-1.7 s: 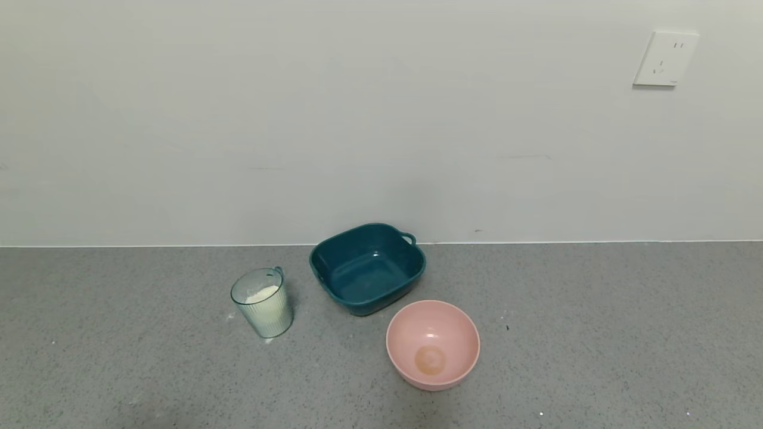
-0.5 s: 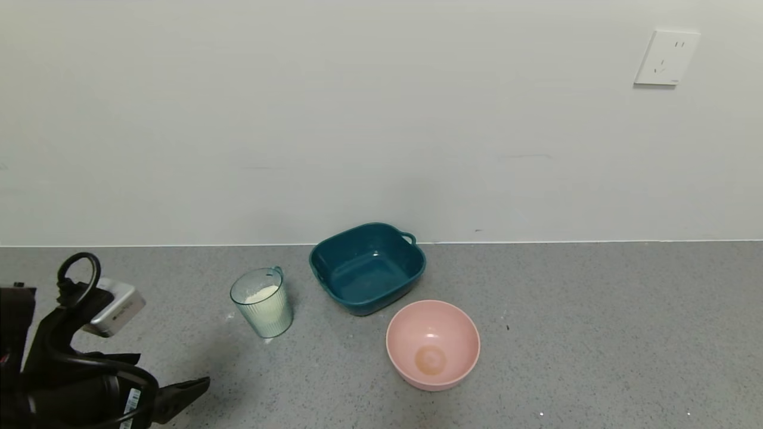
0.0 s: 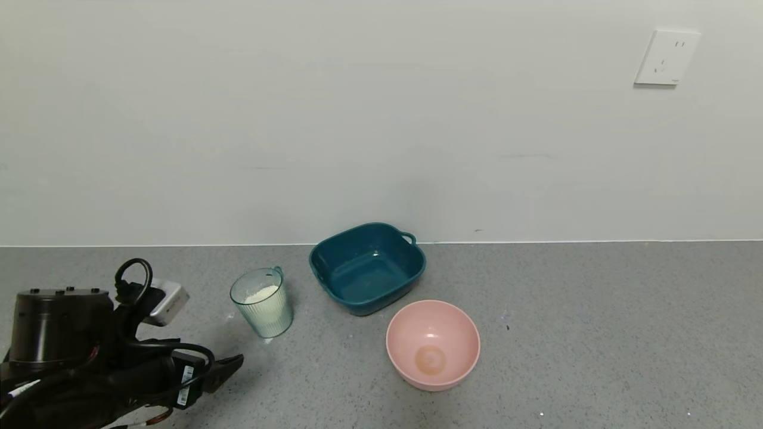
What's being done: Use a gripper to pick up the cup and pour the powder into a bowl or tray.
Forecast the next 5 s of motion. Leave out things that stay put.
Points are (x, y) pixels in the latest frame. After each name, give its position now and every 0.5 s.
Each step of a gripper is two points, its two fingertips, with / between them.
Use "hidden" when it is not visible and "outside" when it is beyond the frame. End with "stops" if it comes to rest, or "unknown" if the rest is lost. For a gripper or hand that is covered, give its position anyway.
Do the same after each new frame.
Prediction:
clear teal cup of white powder: (263, 303) (263, 303) (263, 303) (263, 303) (263, 303) (263, 303) (263, 303) (264, 302) (265, 302) (264, 300) (256, 288)
robot's left gripper: (176, 341)/(237, 355) (207, 338)/(262, 349) (222, 332)/(275, 340) (225, 341)/(277, 346) (235, 316)/(285, 320) (240, 312)/(289, 315) (242, 308)/(291, 311) (244, 304)/(292, 307) (249, 304)/(285, 306) (248, 302)/(284, 304) (241, 291)/(279, 293)

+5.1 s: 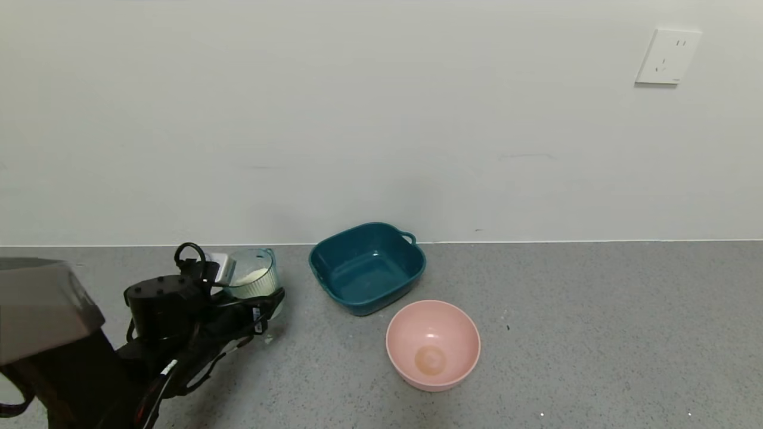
clear teal cup of white powder: (254, 284) (249, 243) (275, 226) (303, 221) (331, 237) (359, 253) (377, 273) (382, 290) (382, 300) (390, 296) (397, 293)
robot's left gripper: (238, 288)/(276, 290) (232, 248)/(275, 252) (252, 217)/(298, 228) (274, 216)/(318, 237) (304, 221)/(339, 253) (327, 234)/(354, 271) (346, 254)/(365, 293) (358, 265)/(371, 306) (367, 269)/(374, 311) (379, 265)/(379, 306) (387, 262)/(383, 303)

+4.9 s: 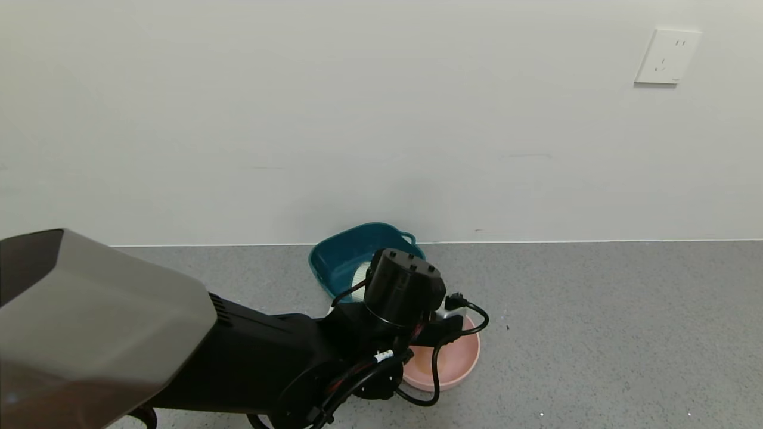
clear teal cup of white powder: (397, 293) (397, 294) (398, 296) (398, 299) (398, 303) (396, 306) (396, 309) stops
robot's left gripper: (386, 263)/(384, 303) (392, 261)/(383, 301) (397, 263)/(381, 303) (402, 269)/(383, 307) (400, 270)/(379, 308) (399, 271)/(378, 309) stops

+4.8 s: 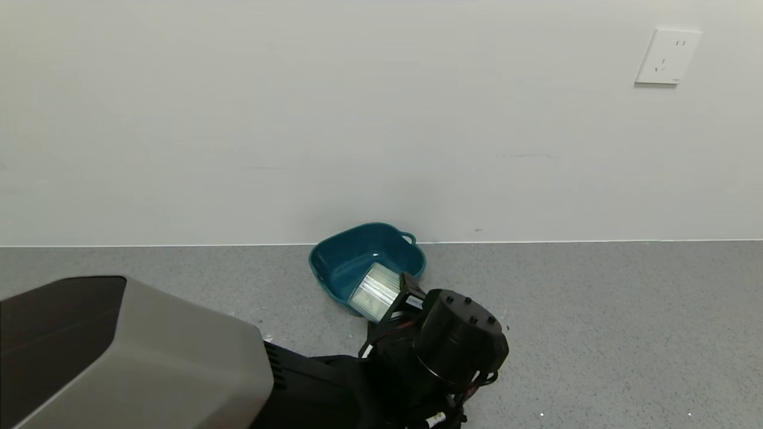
clear teal cup of white powder: (392, 312) (392, 308) (392, 304) (390, 299) (383, 292) (377, 282) (357, 270) (320, 257) (274, 245) (239, 237) (246, 248)
robot's left gripper: (399, 276)/(374, 313) (399, 276)/(374, 314) (397, 275)/(373, 313) (389, 265)/(374, 306) (374, 261)/(373, 302) (359, 261)/(377, 299) (339, 256)/(375, 287) (297, 239)/(340, 263) (236, 224)/(281, 238) (219, 234)/(262, 240) (223, 243)/(261, 245)

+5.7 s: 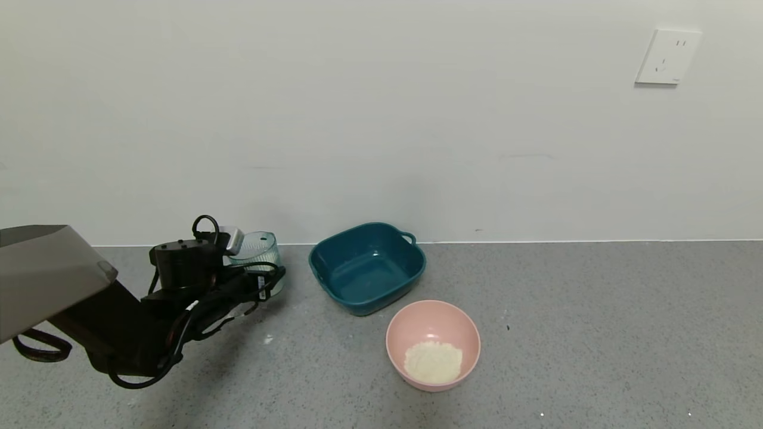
clear teal cup of white powder: (256, 265) (260, 272) (263, 280) stops
robot's left gripper: (243, 267)/(277, 268) (247, 276)/(280, 276) (246, 281)/(284, 281) (244, 281)/(286, 282) (239, 288)/(284, 290) (214, 285)/(266, 288) (159, 274)/(225, 280) (44, 273)/(137, 280) outside/(4, 349) outside outside

